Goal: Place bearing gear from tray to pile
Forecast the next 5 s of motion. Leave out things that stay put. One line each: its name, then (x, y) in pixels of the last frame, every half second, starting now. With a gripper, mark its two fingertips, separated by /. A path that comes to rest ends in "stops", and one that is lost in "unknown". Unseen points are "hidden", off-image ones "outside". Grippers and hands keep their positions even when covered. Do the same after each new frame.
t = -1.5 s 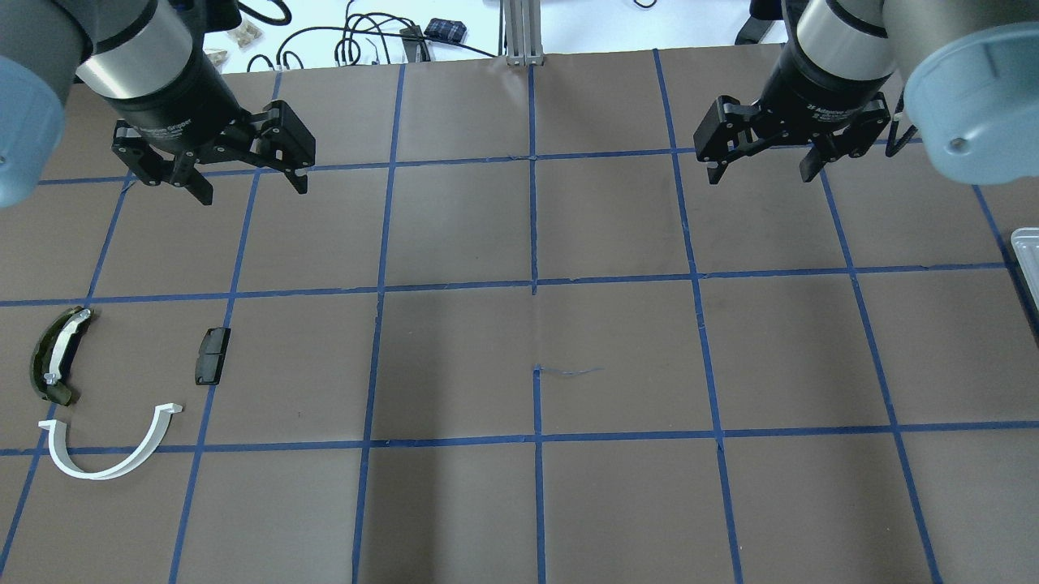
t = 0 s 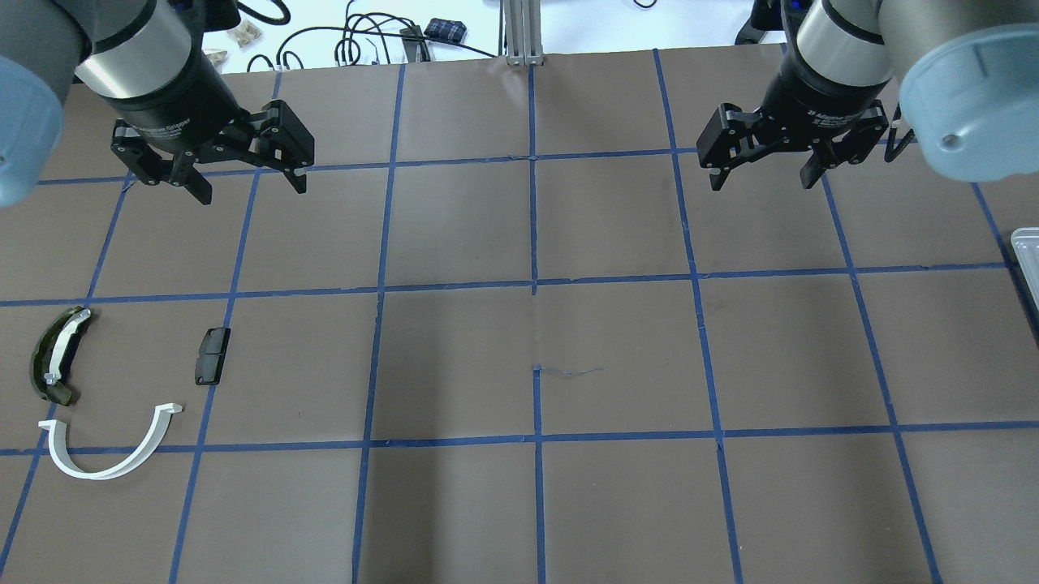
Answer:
robot's right gripper: (718, 183)/(802, 182) (719, 166)/(802, 165) (747, 153)/(831, 143) (840, 146)/(915, 129) outside outside outside outside outside outside outside

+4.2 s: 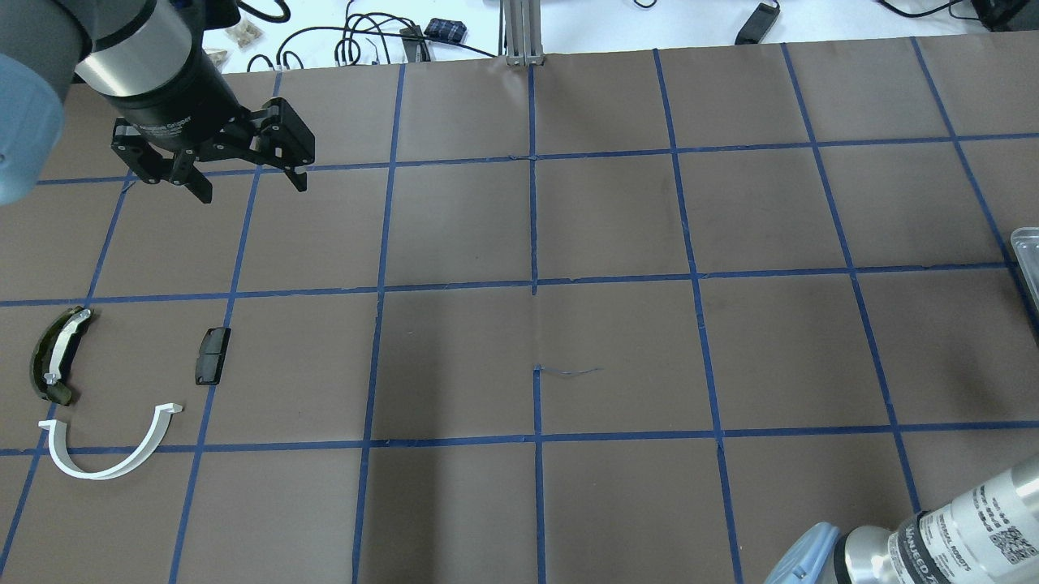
small black bearing gear: hidden hidden hidden hidden hidden hidden (748, 213) (588, 264) (534, 293) stops
robot's right gripper: outside outside outside outside outside (898, 202)/(905, 191) (712, 222)/(724, 215) (570, 271)/(585, 267) (536, 284)/(553, 280) (594, 240)/(641, 225) (834, 210)/(883, 187)

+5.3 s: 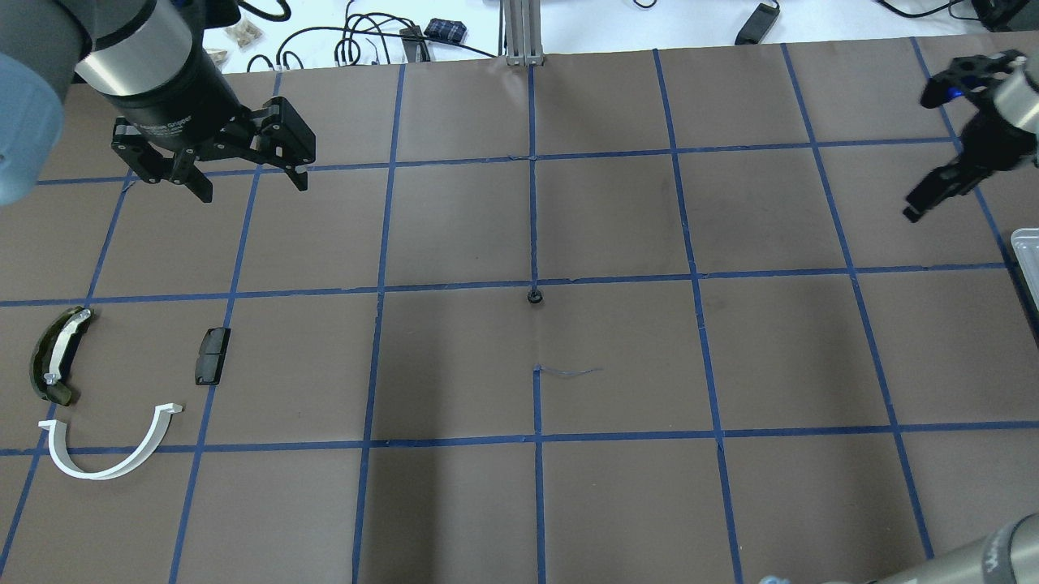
small black bearing gear: (534, 297) (534, 297) (534, 297) (534, 297) (534, 297) (534, 297) (534, 297) (497, 292) (387, 277) (270, 283) (190, 303)
small black bearing gear: hidden hidden hidden hidden hidden hidden hidden hidden hidden (686, 176) (557, 237)
robot's left gripper: (214, 194)/(301, 183) (256, 198)/(338, 183) (413, 218)/(481, 202) (490, 254)/(550, 240) (504, 279)/(560, 272) (508, 292)/(558, 286) (521, 296)/(545, 293) (513, 286)/(528, 285) (395, 261)/(410, 263) (263, 280)/(277, 282) (178, 300)/(191, 303)
robot's right gripper: (960, 221)/(1008, 194) outside outside outside outside outside outside outside (939, 155)/(954, 147) (679, 178)/(696, 175) (537, 243)/(552, 244)

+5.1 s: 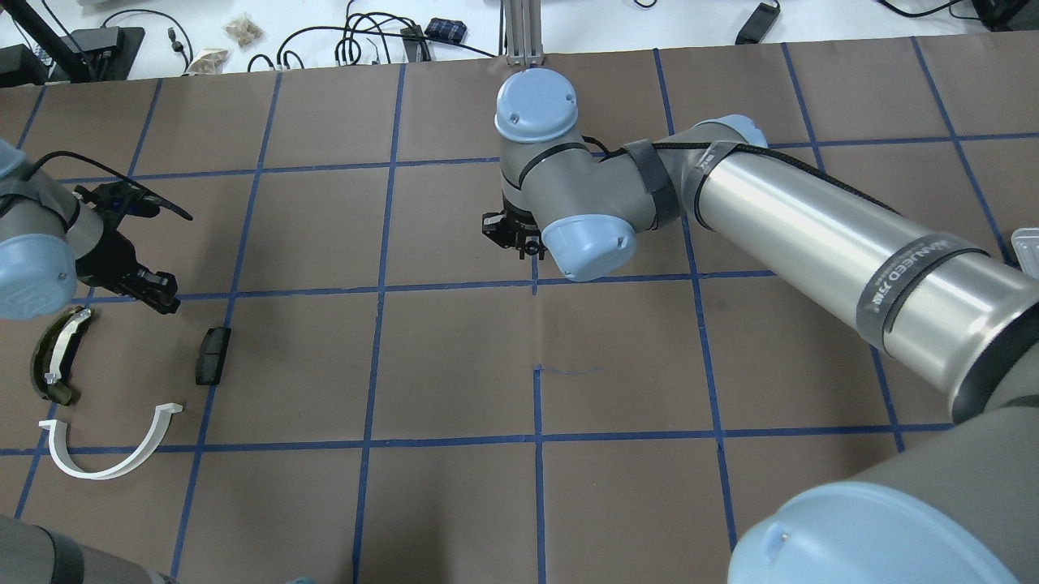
small black bearing gear: (523, 253) (510, 266) (508, 268) (508, 268) (508, 268) (508, 268) (508, 268) (495, 258) (411, 244) (278, 248) (165, 288)
robot's left gripper: (162, 305)/(175, 307) (150, 315)/(165, 317) (183, 261)/(227, 266) (342, 231)/(391, 229) (452, 249)/(500, 242) (489, 271)/(527, 264) (495, 264)/(521, 260) (497, 258)/(510, 256) (412, 232)/(426, 233) (255, 245)/(269, 248) (118, 291)/(130, 294)
robot's right gripper: (528, 253)/(543, 253) (518, 264)/(554, 264) (547, 200)/(614, 198) (637, 165)/(717, 159) (692, 171)/(774, 158) stops

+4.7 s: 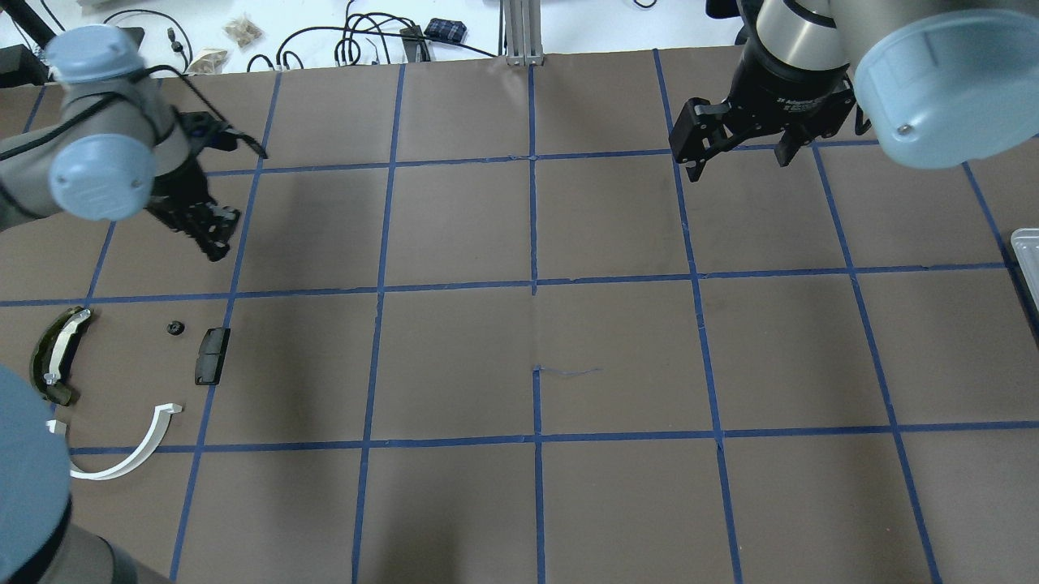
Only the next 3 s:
small black bearing gear: (216, 253) (125, 314) (133, 328) (153, 329) stops
robot's left gripper: (175, 256)/(188, 260) (107, 313)/(118, 316) (127, 323)/(138, 325) (131, 306)/(164, 310) (200, 232)/(248, 238) (257, 158)/(328, 164) (238, 152)/(319, 158)

